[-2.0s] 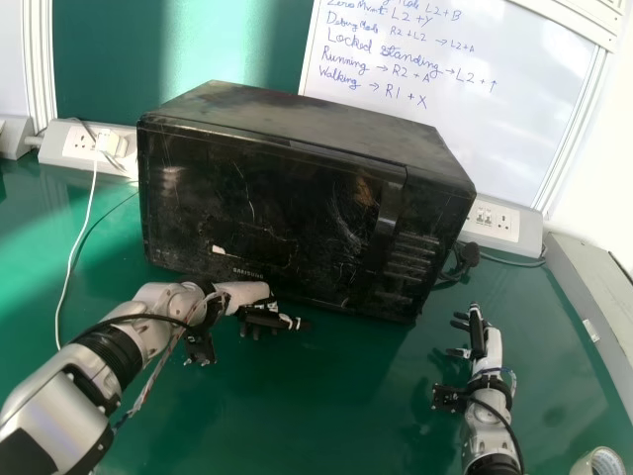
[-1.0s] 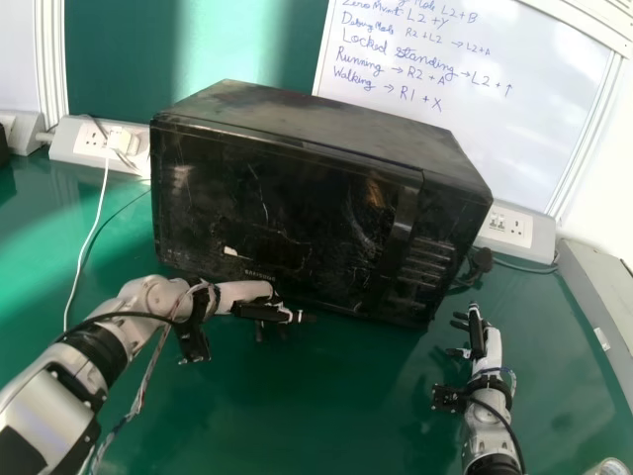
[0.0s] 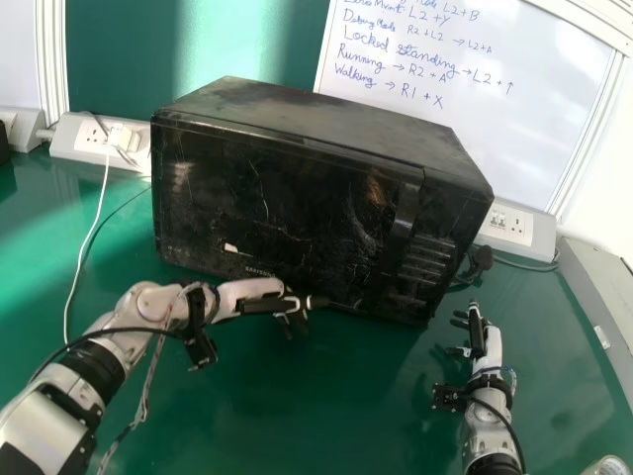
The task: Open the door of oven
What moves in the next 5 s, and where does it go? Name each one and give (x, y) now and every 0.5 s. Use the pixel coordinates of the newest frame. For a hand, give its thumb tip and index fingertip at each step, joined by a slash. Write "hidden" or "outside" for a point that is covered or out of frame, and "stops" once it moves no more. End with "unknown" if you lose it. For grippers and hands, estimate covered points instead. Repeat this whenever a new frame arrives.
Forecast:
left robot hand: (329, 302)/(307, 323) (327, 273)/(328, 308) (325, 245)/(349, 294) (317, 224)/(361, 274) (307, 210)/(363, 254) (306, 200)/(359, 241) (304, 191)/(356, 228) (308, 189)/(352, 223) (336, 203)/(365, 225) (349, 208)/(367, 227) (355, 223)/(369, 243)

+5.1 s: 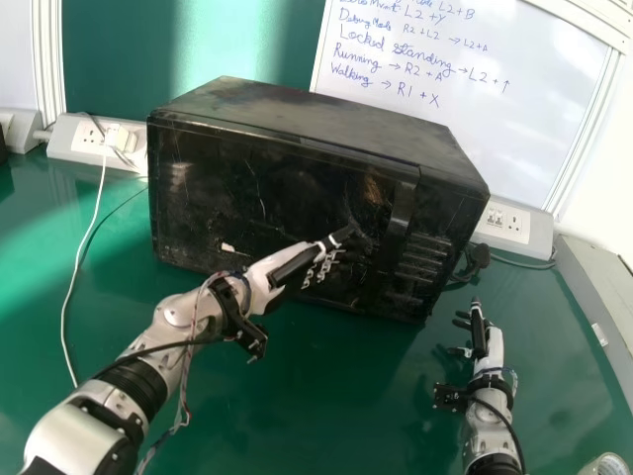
black microwave oven door: (277, 218) (277, 218) (277, 218) (277, 218) (277, 218) (277, 218) (277, 218) (281, 219) (286, 220) (291, 222) (296, 224)
left robot hand: (356, 227)/(369, 246) (358, 237)/(369, 255) (362, 243)/(371, 260) (369, 235)/(378, 255) (377, 228)/(384, 250) (385, 225)/(390, 249) (394, 226)/(396, 253) (398, 228)/(401, 258) (402, 230)/(407, 263) (405, 232)/(412, 268) (409, 234)/(415, 275)

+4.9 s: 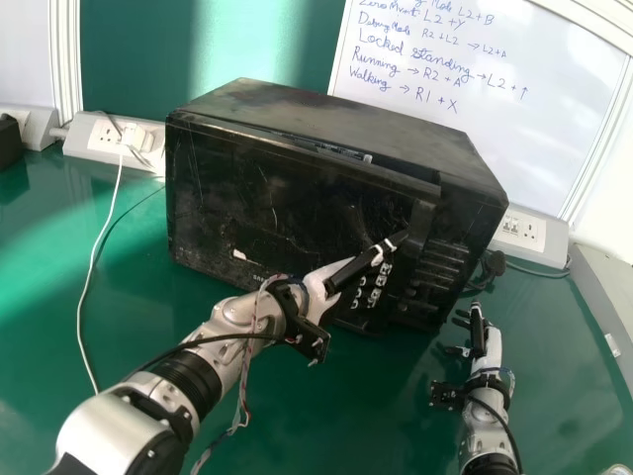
black microwave oven door: (294, 224) (303, 227) (306, 229) (306, 229) (305, 228) (304, 228) (304, 229) (307, 232) (308, 235) (308, 238) (301, 243)
left robot hand: (408, 233)/(414, 273) (412, 238)/(418, 281) (413, 238)/(420, 285) (412, 237)/(420, 284) (412, 236)/(420, 282) (416, 236)/(420, 281) (413, 241)/(419, 287) (405, 246)/(415, 299) (397, 251)/(409, 309) (389, 255)/(403, 318) (372, 262)/(386, 328)

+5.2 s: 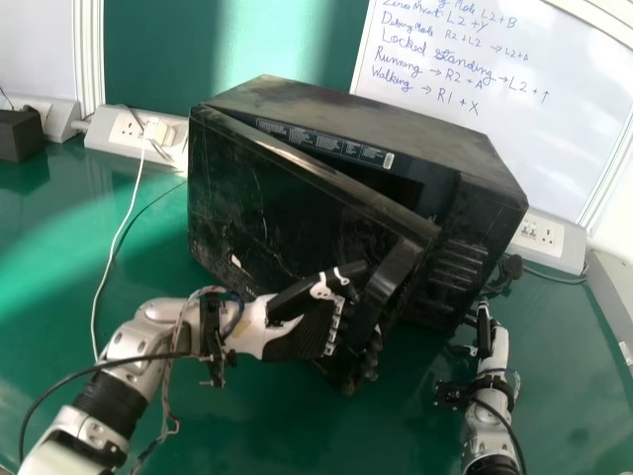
black microwave oven door: (298, 244) (291, 249) (283, 253) (273, 256) (261, 261) (243, 260) (246, 261) (238, 258) (195, 256) (174, 257) (165, 258)
left robot hand: (366, 265)/(379, 332) (342, 274)/(358, 343) (316, 280)/(339, 353) (291, 280)/(318, 359) (259, 282)/(287, 364) (228, 287)/(258, 365) (228, 319)/(282, 364) (219, 335)/(287, 367) (146, 306)/(191, 360) (114, 314)/(151, 368) (97, 317)/(140, 372)
right robot hand: (483, 301)/(464, 316) (483, 301)/(464, 316) (481, 300)/(463, 315) (480, 300)/(461, 315) (480, 300)/(461, 315) (474, 299)/(455, 312) stops

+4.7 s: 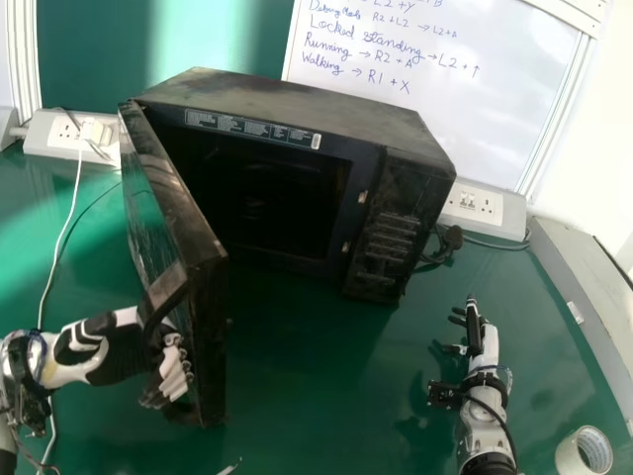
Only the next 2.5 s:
black microwave oven door: (175, 258) (158, 258) (144, 262) (123, 265) (97, 247) (79, 242)
left robot hand: (115, 319)/(155, 372) (86, 316)/(130, 372) (52, 316)/(101, 375) (20, 310)/(67, 371) outside outside

